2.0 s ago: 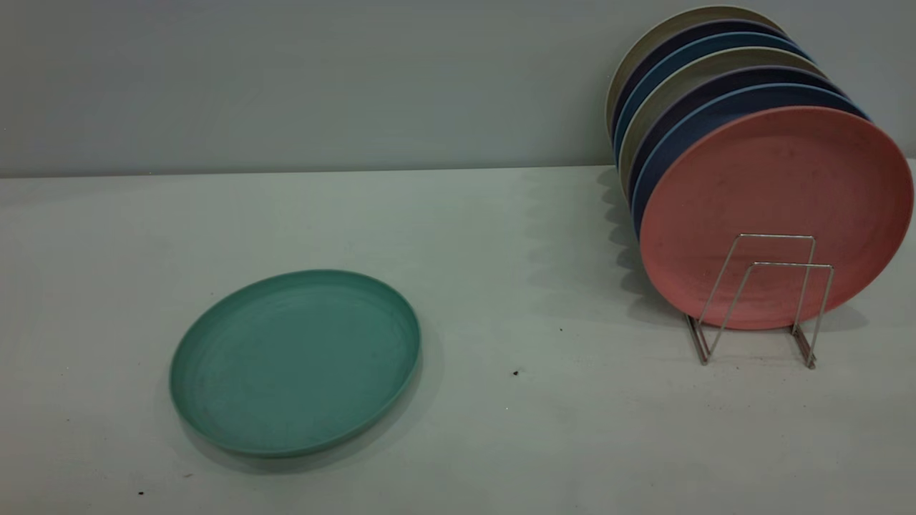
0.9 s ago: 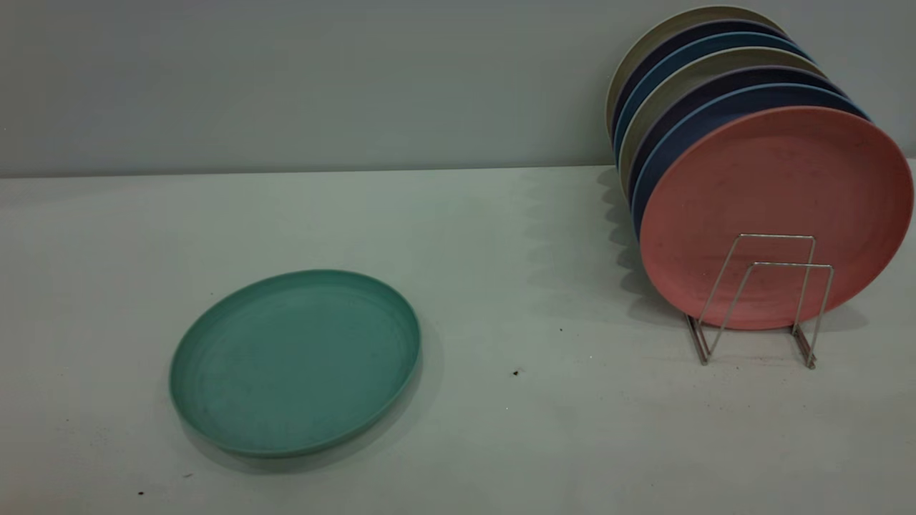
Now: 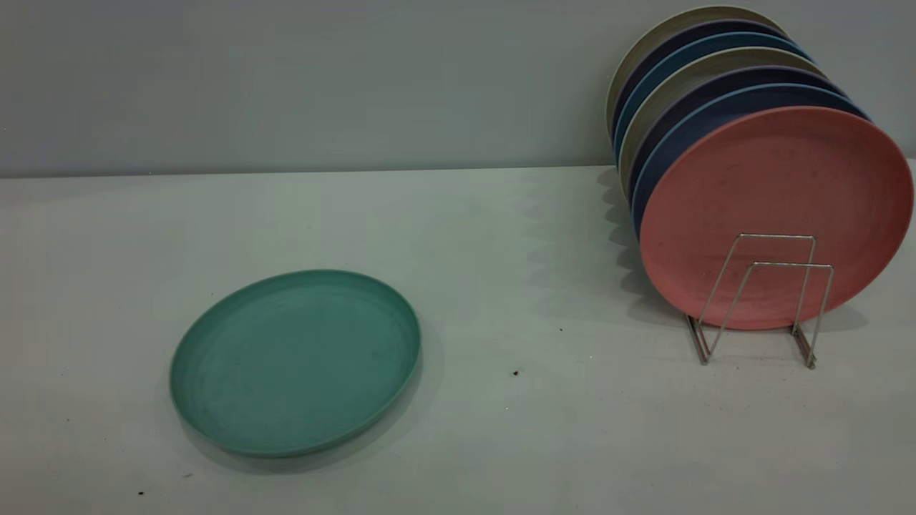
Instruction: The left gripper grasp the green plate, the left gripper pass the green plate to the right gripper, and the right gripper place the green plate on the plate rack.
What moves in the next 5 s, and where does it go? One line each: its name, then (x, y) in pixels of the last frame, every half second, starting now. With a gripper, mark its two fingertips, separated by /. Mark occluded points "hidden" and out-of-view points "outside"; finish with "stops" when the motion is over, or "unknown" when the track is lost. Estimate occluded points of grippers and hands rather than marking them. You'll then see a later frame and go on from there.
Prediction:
green plate: (296, 362) (296, 362) (296, 362) (296, 362) (296, 356) (296, 330) (329, 288) (394, 275) (465, 280) (537, 284) (613, 310)
robot's left gripper: outside outside (143, 230)/(183, 202) (147, 371)/(183, 336) (182, 415)/(211, 382) (204, 407)/(205, 405) (200, 295)/(201, 294) (297, 286)/(298, 285) (367, 287)/(368, 287) (400, 279)/(405, 275) (271, 316)/(309, 266)
robot's right gripper: outside outside outside outside outside outside (826, 133)/(872, 150) (661, 271)/(691, 286) (632, 274)/(657, 292) (646, 282)/(652, 287) (689, 300)/(696, 298)

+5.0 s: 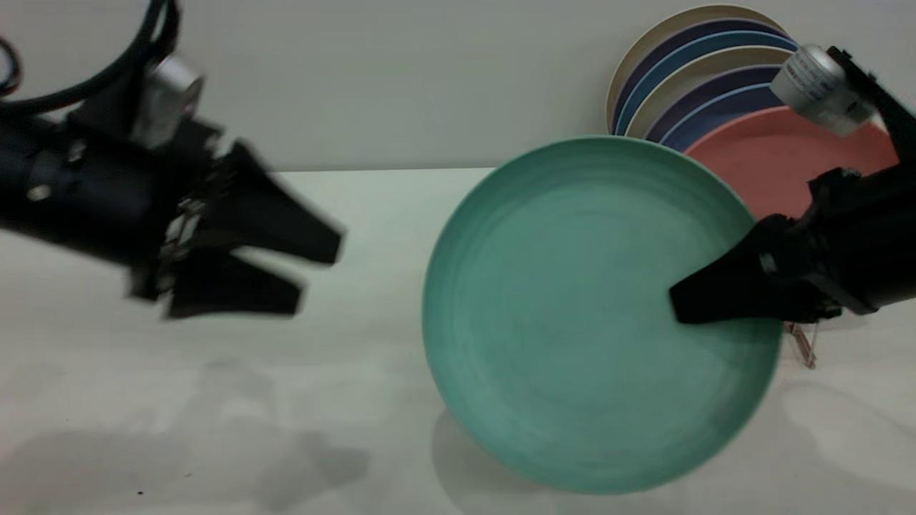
green plate: (603, 315) (737, 257) (846, 146) (832, 117) (822, 138) (802, 165) (790, 242) stops
robot's left gripper: (292, 302)/(327, 251) (138, 386)/(185, 364) (137, 389)/(184, 366) (137, 389)/(184, 366) (137, 388)/(183, 366) (136, 388)/(183, 366) (136, 387)/(183, 365) outside/(60, 323) outside outside outside
robot's right gripper: (684, 302)/(691, 301) (804, 202)/(806, 189) outside (898, 30)/(896, 20) (877, 68)/(875, 58) (854, 93)/(852, 76) (835, 121)/(836, 86) (898, 60)/outside outside outside outside

